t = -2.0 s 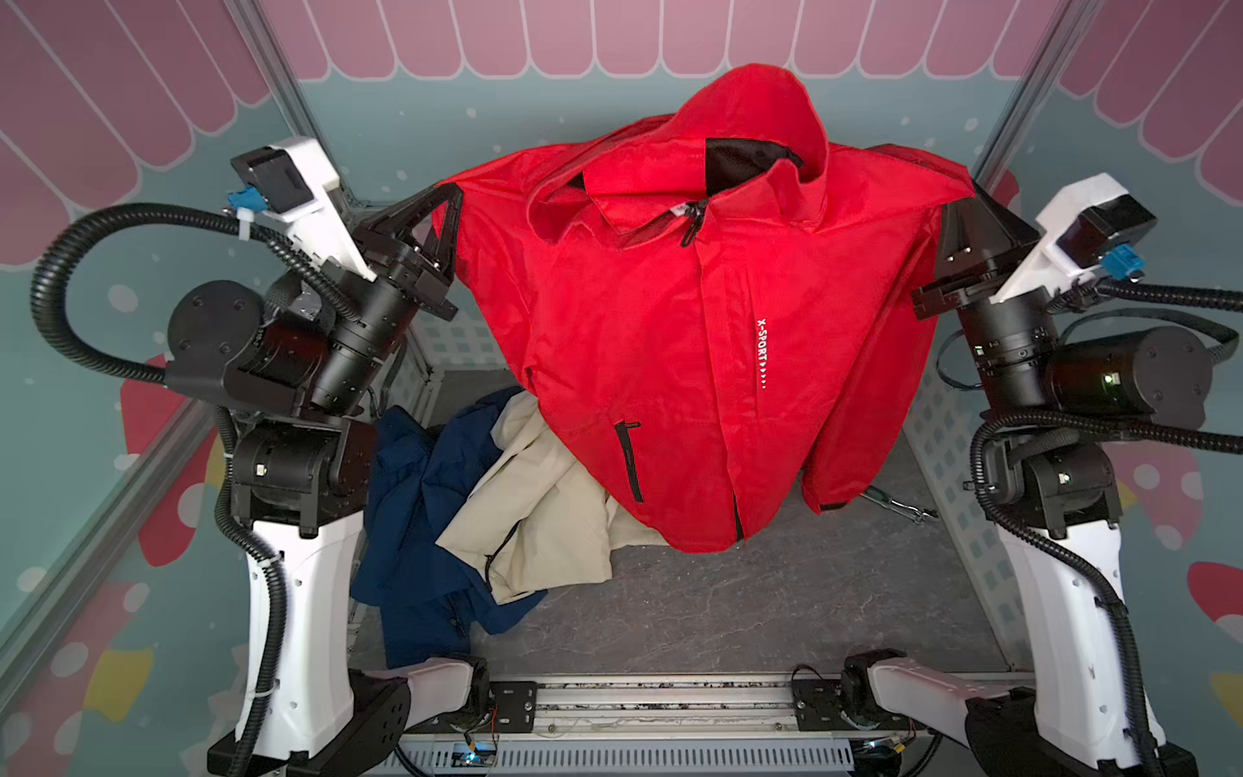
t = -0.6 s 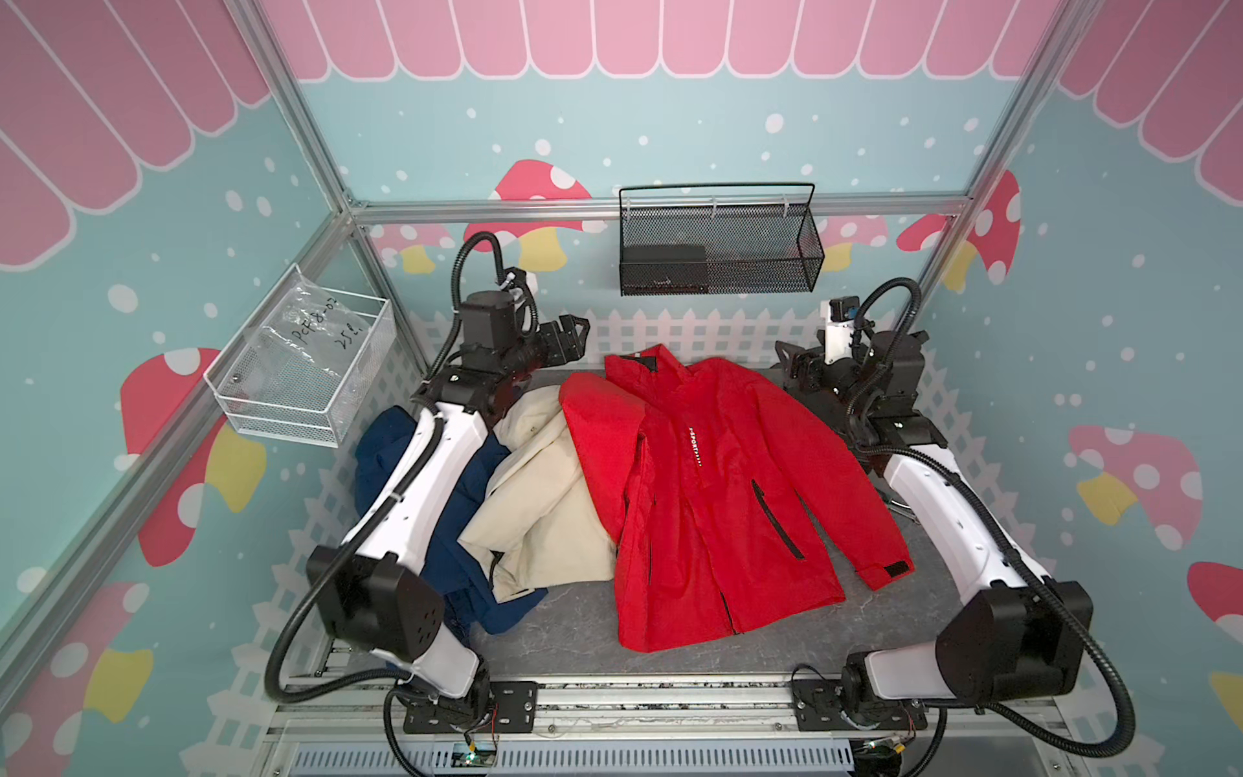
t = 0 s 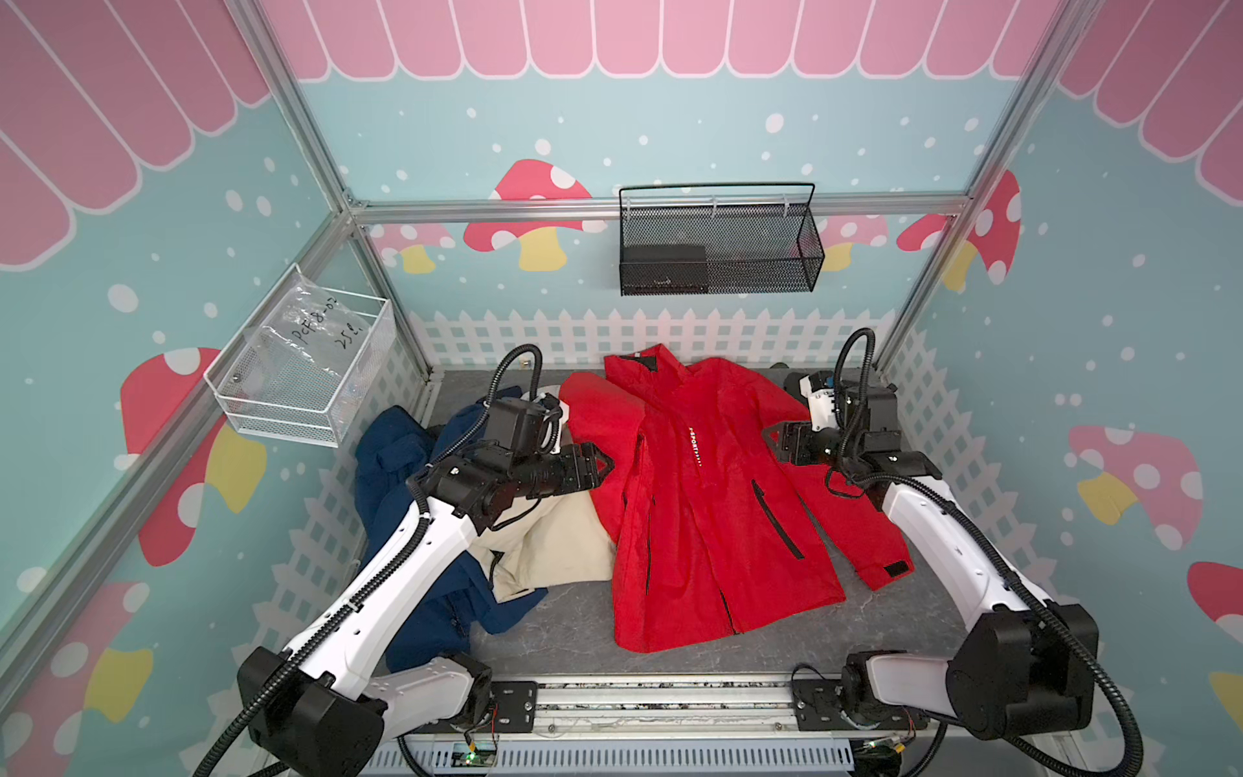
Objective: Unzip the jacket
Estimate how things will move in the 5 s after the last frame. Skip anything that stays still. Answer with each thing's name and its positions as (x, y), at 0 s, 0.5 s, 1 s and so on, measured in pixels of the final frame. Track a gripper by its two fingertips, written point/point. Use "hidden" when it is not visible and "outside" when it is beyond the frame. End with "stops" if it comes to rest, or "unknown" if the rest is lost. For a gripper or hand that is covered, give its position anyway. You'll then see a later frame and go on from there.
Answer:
red jacket: (723, 495) (723, 495) (723, 495) (727, 496) (729, 499) (725, 507) (721, 516) stops
left gripper: (612, 458)/(608, 474) (639, 470)/(637, 488) (649, 474)/(645, 488) (641, 478)/(638, 489) (637, 478)/(635, 486) (646, 460)/(643, 468) (655, 442)/(651, 450) stops
right gripper: (767, 447)/(763, 427) (783, 422)/(781, 402) (761, 404)/(761, 390) (780, 400)/(780, 389) (788, 397)/(788, 389) (754, 402)/(754, 394) (721, 407)/(721, 399) (699, 411)/(699, 404) (694, 415)/(694, 407) stops

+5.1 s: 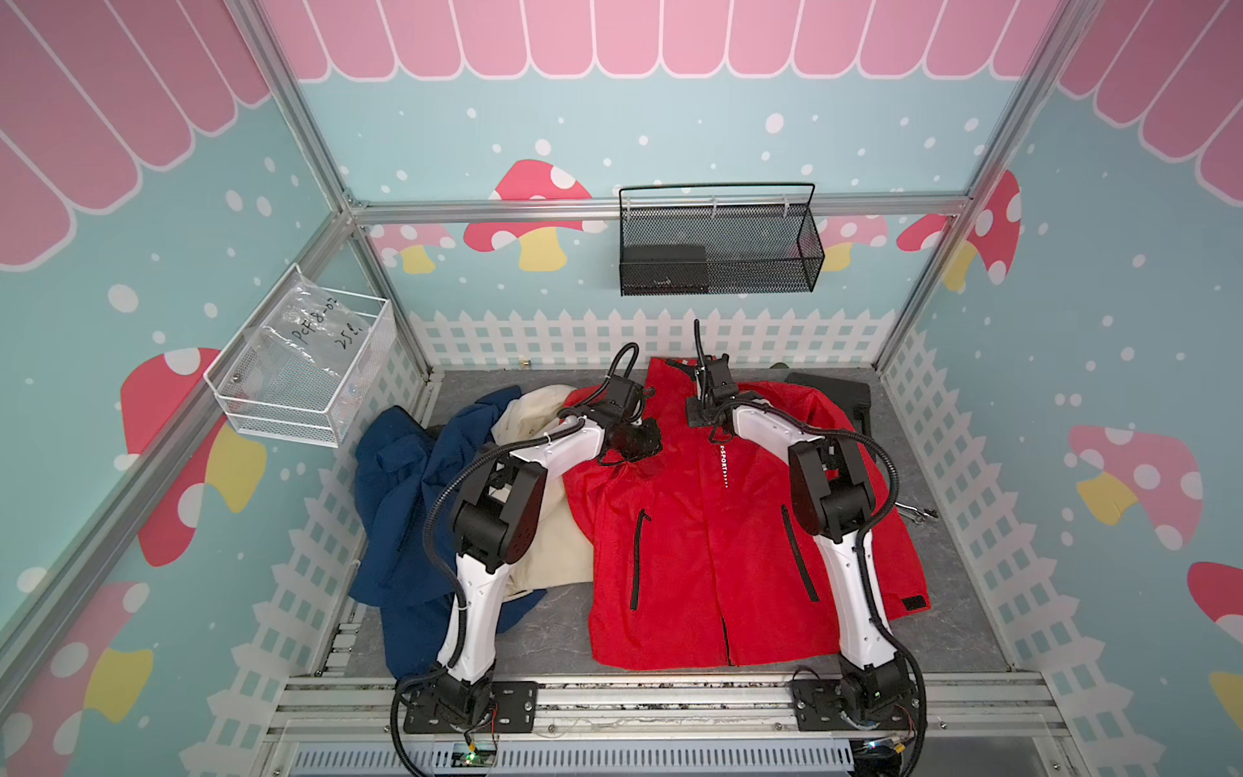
red jacket: (719, 521) (719, 521) (719, 526) (718, 524) (714, 514) (711, 508) (711, 505) (711, 507) (711, 505) (713, 499) (717, 495)
left gripper: (660, 443)/(656, 449) (660, 443)/(656, 449) (668, 436)/(665, 442) (677, 414)/(675, 420) (682, 372)/(680, 378) (681, 359)/(679, 365) (680, 346)/(678, 352) (705, 334)/(690, 360) (705, 336)/(698, 357) (705, 335)/(703, 341) (713, 335)/(711, 341)
right gripper: (688, 420)/(688, 412) (689, 418)/(689, 410) (705, 422)/(705, 414) (708, 407)/(708, 400) (712, 379)/(714, 373) (712, 373)/(714, 369) (717, 385)/(719, 381) (715, 397)/(717, 393) (719, 393)/(721, 389) (730, 377)/(732, 372) (737, 368)/(744, 357)

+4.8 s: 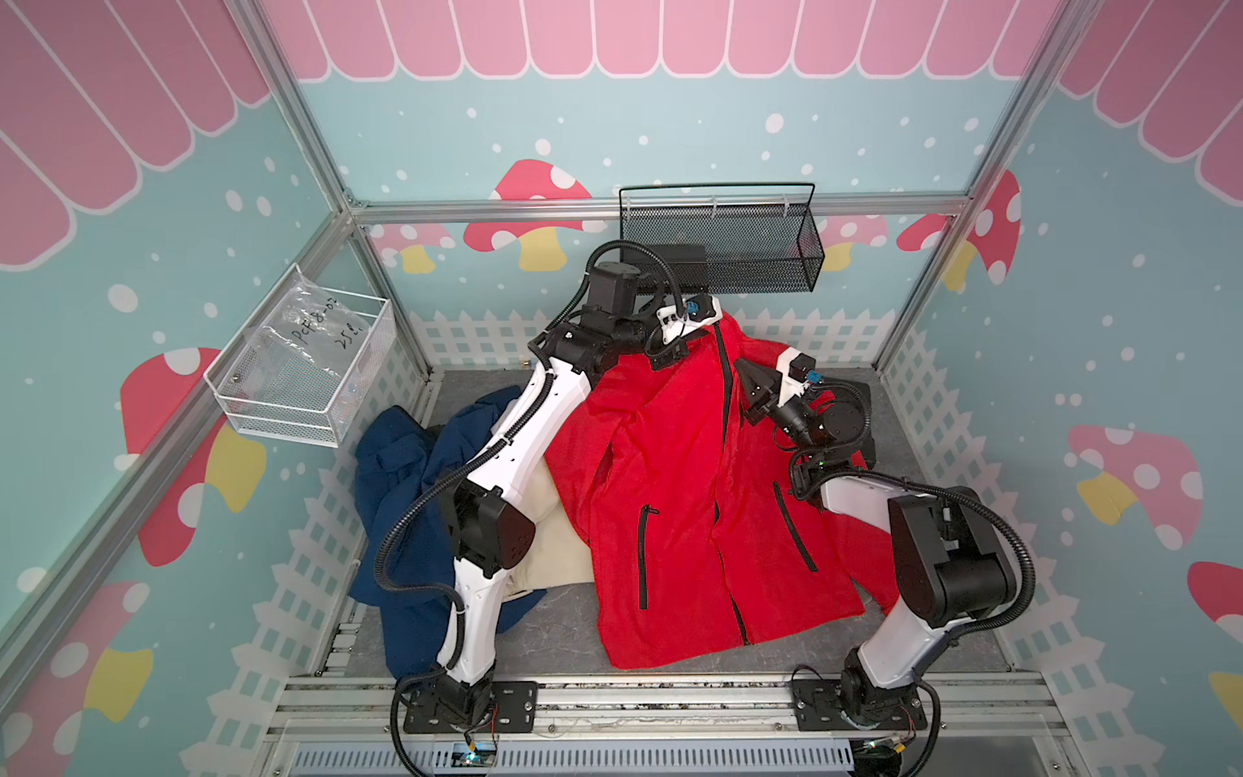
left gripper: (711, 334)/(709, 340) (715, 337)/(713, 343) (719, 339)/(717, 345) (721, 340)/(719, 346) (721, 340)/(719, 346) (723, 343)/(721, 348) (725, 346)/(723, 352) (729, 349)/(728, 355) stops
right gripper: (736, 365)/(738, 359) (739, 372)/(752, 352) (726, 359)/(743, 339) (718, 345)/(735, 328) (720, 341)/(736, 320) (724, 341)/(737, 322) (728, 343)/(739, 326) (736, 346)/(744, 331) (745, 350)/(750, 338) (748, 350)/(752, 342) (746, 354)/(750, 350)

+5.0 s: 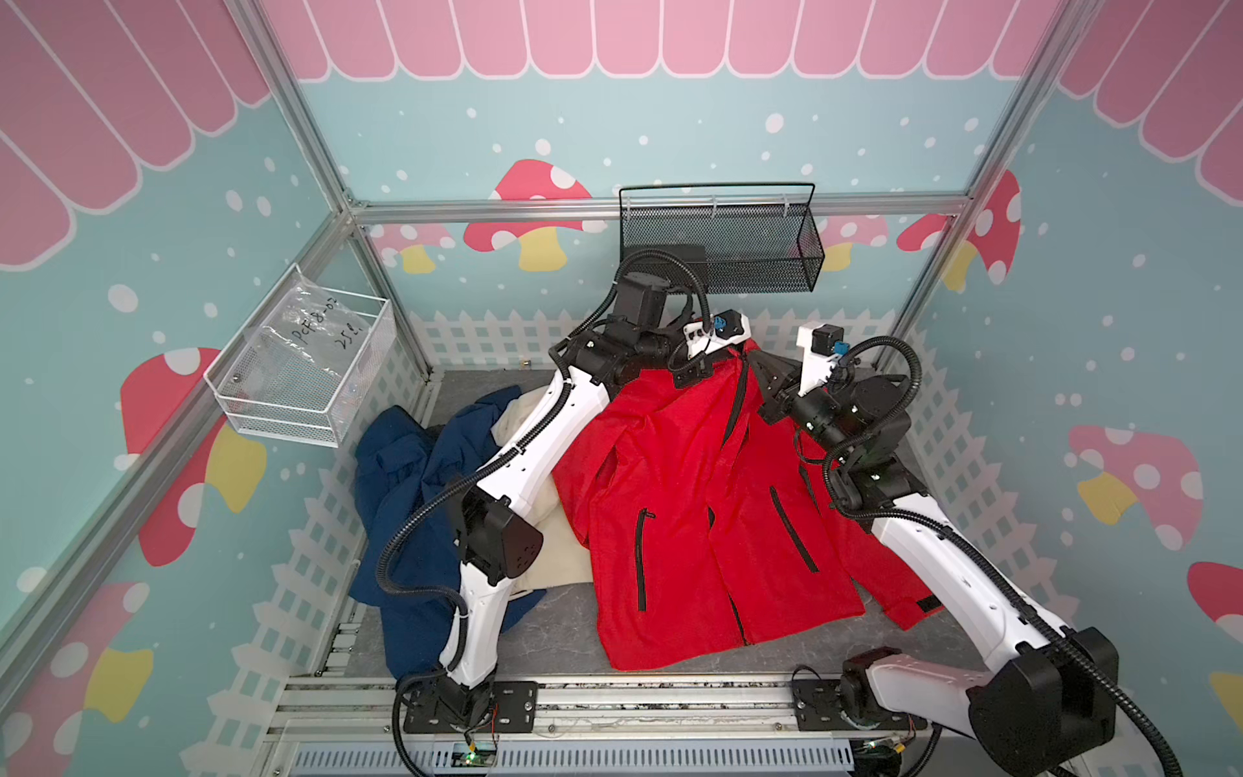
red jacket: (724, 499) (724, 497) (724, 496) (723, 496) (723, 495) (723, 495) (723, 495) (720, 493) (713, 486) (707, 480) (704, 476)
left gripper: (734, 352)/(732, 357) (732, 350)/(730, 355) (732, 345)/(730, 351) (732, 340)/(730, 346) (730, 337)/(729, 343) (728, 336)/(726, 342) (724, 335)/(722, 341) (718, 329)/(716, 335) (707, 316)/(705, 322) (696, 303)/(694, 309) (693, 298)/(691, 303)
right gripper: (746, 354)/(750, 350) (750, 350)/(754, 344) (750, 342)/(754, 337) (751, 335)/(755, 329) (749, 335)/(754, 330) (745, 340)/(751, 336) (741, 343)/(747, 339) (737, 350)/(744, 345) (733, 366)/(744, 357) (729, 383)/(744, 369) (724, 383)/(741, 368)

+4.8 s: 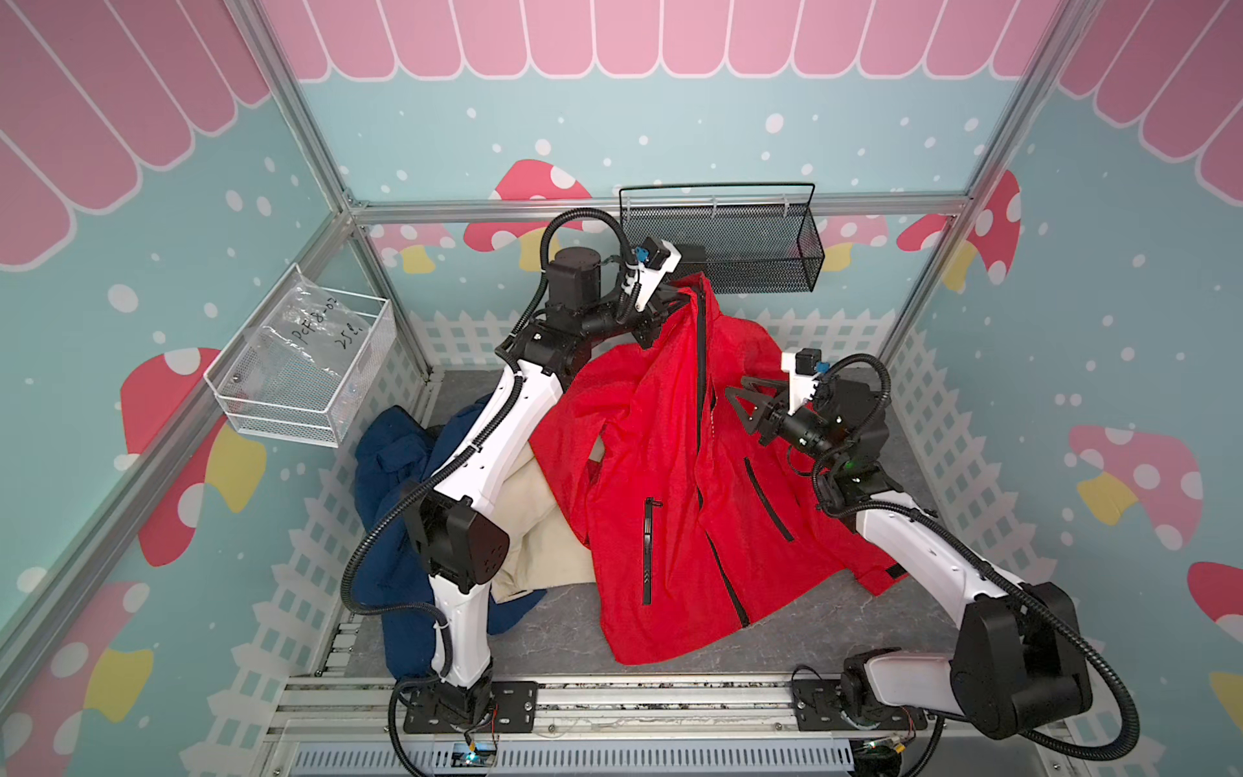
left gripper: (689, 295)/(688, 301) (699, 301)/(697, 307) (709, 307)/(707, 313) (713, 309)/(711, 315) (714, 313)/(712, 319) stops
right gripper: (726, 392)/(744, 377) (721, 370)/(738, 354) (715, 348)/(732, 330) (707, 361)/(719, 346) (714, 350)/(724, 338) (720, 339)/(729, 329) (725, 331)/(732, 324) stops

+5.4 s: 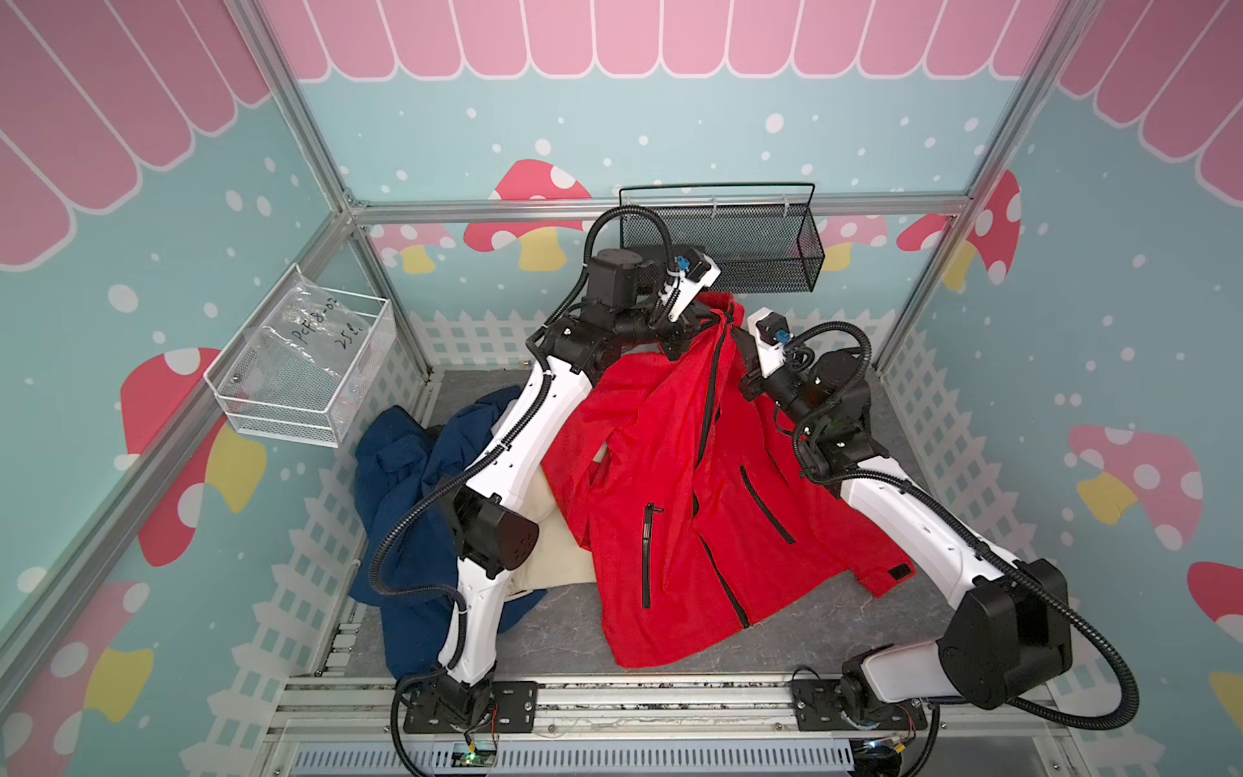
left gripper: (721, 317)/(719, 322) (717, 324)/(715, 330) (713, 331)/(712, 337) (714, 328)/(712, 334) (715, 323)/(713, 329) (716, 320)/(714, 326) (706, 301)/(704, 307) (700, 292)/(698, 298) (704, 298)/(702, 304) (707, 306)/(705, 312) (709, 311)/(707, 317)
right gripper: (732, 332)/(736, 328) (729, 332)/(733, 328) (725, 332)/(729, 328) (720, 336)/(724, 332) (717, 337)/(721, 333) (718, 336)/(722, 332) (714, 369)/(718, 364) (708, 380)/(714, 374) (704, 357)/(713, 350) (705, 334)/(716, 324) (721, 324)/(730, 317)

